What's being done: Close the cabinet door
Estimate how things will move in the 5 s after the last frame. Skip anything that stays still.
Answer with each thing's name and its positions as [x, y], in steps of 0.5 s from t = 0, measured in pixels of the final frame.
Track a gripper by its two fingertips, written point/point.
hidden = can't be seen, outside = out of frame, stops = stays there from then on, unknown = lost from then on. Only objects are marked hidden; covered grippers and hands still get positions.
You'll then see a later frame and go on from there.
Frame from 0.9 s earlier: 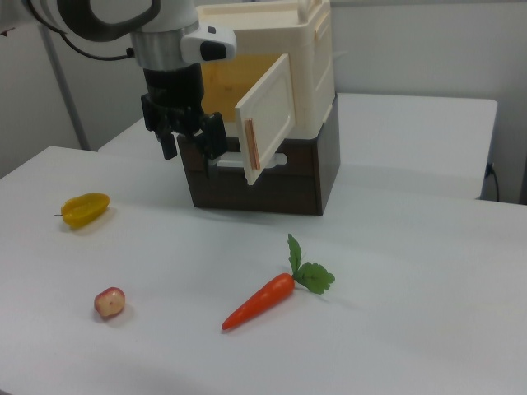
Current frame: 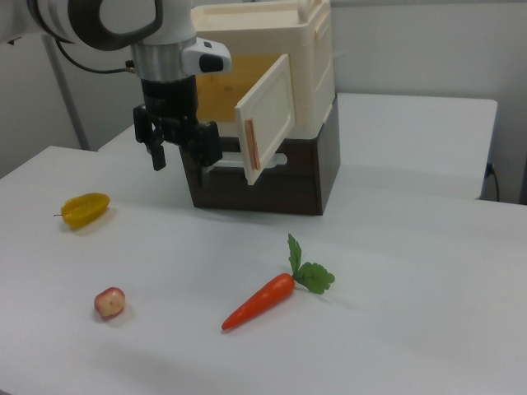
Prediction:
cream cabinet door: [267, 116] [267, 116] [267, 116] [266, 116] [256, 108] [247, 100] [241, 92] stops
gripper: [203, 184]/[163, 170] [219, 204]/[191, 202] [299, 191]/[287, 194] [306, 163]/[300, 166] [265, 147]/[264, 147] [214, 136]/[214, 136] [189, 122]/[189, 122] [195, 111]/[194, 111] [201, 99]/[200, 99] [194, 112]/[192, 112] [185, 140]/[181, 139]

